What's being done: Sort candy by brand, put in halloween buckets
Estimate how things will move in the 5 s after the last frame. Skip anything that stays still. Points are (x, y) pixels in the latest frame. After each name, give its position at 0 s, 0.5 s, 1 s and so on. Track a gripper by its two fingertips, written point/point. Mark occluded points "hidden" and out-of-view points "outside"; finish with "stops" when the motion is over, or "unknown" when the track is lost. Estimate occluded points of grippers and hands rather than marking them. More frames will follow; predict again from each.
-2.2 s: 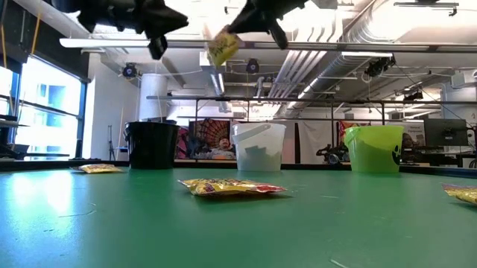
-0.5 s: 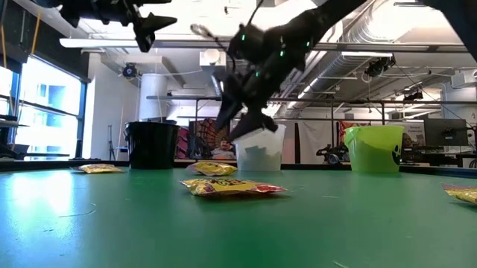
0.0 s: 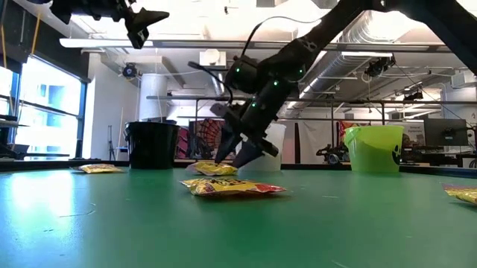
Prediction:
yellow candy packet: (212, 169) (212, 168) (196, 120) (189, 62) (184, 48) (179, 48) (178, 122) (178, 168) (178, 168) (180, 168) (183, 168)
robot's left gripper: (169, 15)/outside (170, 17)/outside (172, 46)/(172, 31) (172, 50)/(173, 35) (174, 42)/(172, 26) (173, 41)/(171, 26) (172, 39)/(172, 39) (154, 86)/(150, 81) (159, 119)/(148, 121) (170, 151)/(159, 157) (176, 168)/(166, 175)
robot's right gripper: (217, 161)/(230, 169) (220, 167)/(221, 168) (201, 104)/(201, 104) (196, 49)/(196, 49) (193, 39)/(193, 39) (185, 27)/(185, 27) (181, 20)/(181, 20) (210, 44)/(215, 52) (216, 50)/(222, 60) (213, 47)/(219, 57) (213, 47)/(219, 57)

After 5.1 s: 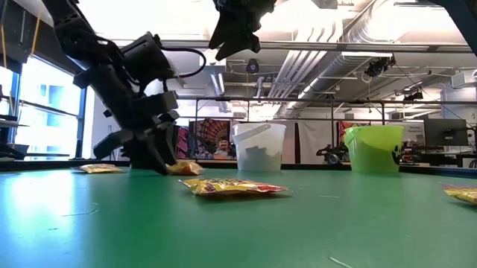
yellow candy packet: (184, 168) (195, 161) (171, 121) (157, 98) hidden hidden hidden hidden hidden hidden hidden
robot's left gripper: (175, 169)/(167, 175) (180, 155)/(180, 155) (176, 91)/(176, 91) (150, 105)/(150, 105) (159, 124)/(160, 124) (169, 105)/(172, 104) (181, 91)/(183, 88) (192, 77)/(190, 71) (179, 67)/(173, 58) (187, 94)/(187, 93) (191, 163)/(181, 157)
robot's right gripper: (213, 47)/(219, 57) (221, 53)/(226, 61) (238, 46)/(239, 46) (235, 38)/(235, 38) (231, 36)/(231, 36) (236, 50)/(236, 50) (238, 54)/(238, 54) (281, 70)/(281, 70) (293, 77)/(293, 77) (329, 90)/(329, 90) (344, 95)/(344, 95)

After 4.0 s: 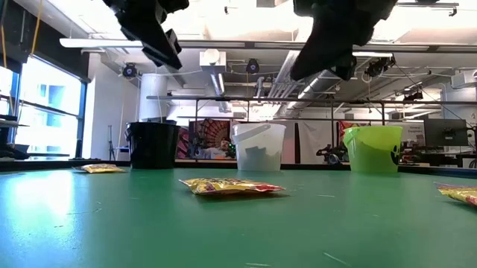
yellow candy packet: (232, 187) (232, 187) (232, 187) (232, 181) (232, 151) (232, 121) hidden hidden hidden hidden hidden
robot's left gripper: (179, 67)/(173, 58) (187, 94)/(187, 93) (191, 163)/(181, 157) (196, 189)/(182, 188) (199, 188)/(196, 189) (217, 134)/(217, 134) (172, 100)/(172, 100) (148, 118)/(148, 117) (149, 117)/(154, 116) (159, 87)/(164, 82) (90, 119)/(95, 116)
robot's right gripper: (293, 77)/(293, 77) (329, 90)/(329, 90) (344, 95)/(344, 95) (346, 97)/(346, 97) (347, 98)/(347, 98) (338, 99)/(338, 99) (316, 97)/(316, 97) (305, 100)/(305, 100) (302, 102)/(302, 102) (336, 94)/(336, 94) (343, 93)/(343, 93)

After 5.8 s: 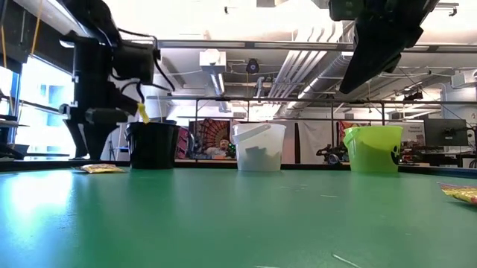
yellow candy packet: (99, 169) (99, 169) (100, 165) (101, 144) (140, 80) (151, 92) hidden hidden hidden hidden hidden
robot's left gripper: (85, 155)/(95, 160) (77, 168)/(84, 174) (73, 177)/(75, 178) (82, 148)/(82, 148) (134, 81)/(134, 81) (145, 91)/(145, 91) (142, 123)/(142, 123) (150, 126)/(152, 126) (160, 127)/(163, 126) (167, 93)/(167, 93) (107, 45)/(107, 45)
robot's right gripper: (344, 91)/(344, 91) (343, 91)/(343, 91) (343, 91)/(343, 91) (343, 90)/(343, 90) (330, 82)/(330, 82) (316, 75)/(316, 75) (312, 72)/(312, 72) (307, 78)/(307, 78) (305, 78)/(305, 78) stops

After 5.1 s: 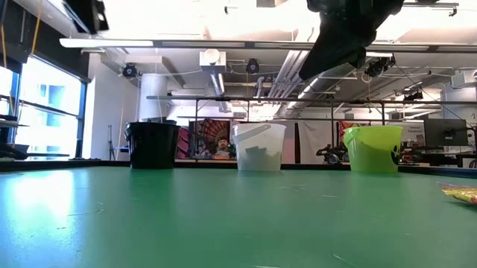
yellow candy packet: hidden hidden hidden hidden hidden hidden hidden hidden (107, 81) (151, 98) (147, 115)
robot's left gripper: (96, 37)/(96, 37) outside outside outside outside outside outside outside (136, 79)/(136, 79) (163, 90)/(163, 90) (157, 115)/(157, 115)
robot's right gripper: (301, 77)/(301, 77) (301, 76)/(301, 76) (302, 76)/(302, 76) (302, 76)/(302, 76) (302, 76)/(302, 76) (301, 76)/(301, 76) (301, 76)/(301, 76) (301, 76)/(301, 76) (295, 70)/(295, 70) stops

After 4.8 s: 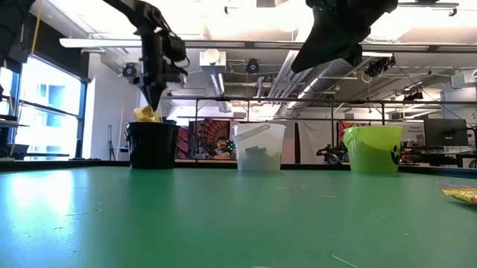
yellow candy packet: (467, 194) (467, 194) (467, 194) (467, 194) (467, 194) (467, 194) (472, 197) (381, 158) (203, 86) (196, 77) (176, 182)
robot's left gripper: (154, 109)/(154, 109) (159, 118)/(160, 119) (173, 112)/(179, 113) (182, 84)/(189, 81) (184, 40)/(186, 29) (176, 28)/(174, 14) (172, 20)/(168, 4) (170, 23)/(167, 7) (155, 45)/(147, 24) (172, 69)/(163, 53) (151, 77)/(135, 56)
robot's right gripper: (294, 70)/(294, 70) (293, 71)/(293, 71) (296, 66)/(296, 66) (359, 64)/(359, 72) outside (476, 191)/(457, 201) outside (326, 129)/(326, 129) (201, 41)/(201, 41) (190, 19)/(190, 19) (197, 20)/(197, 20)

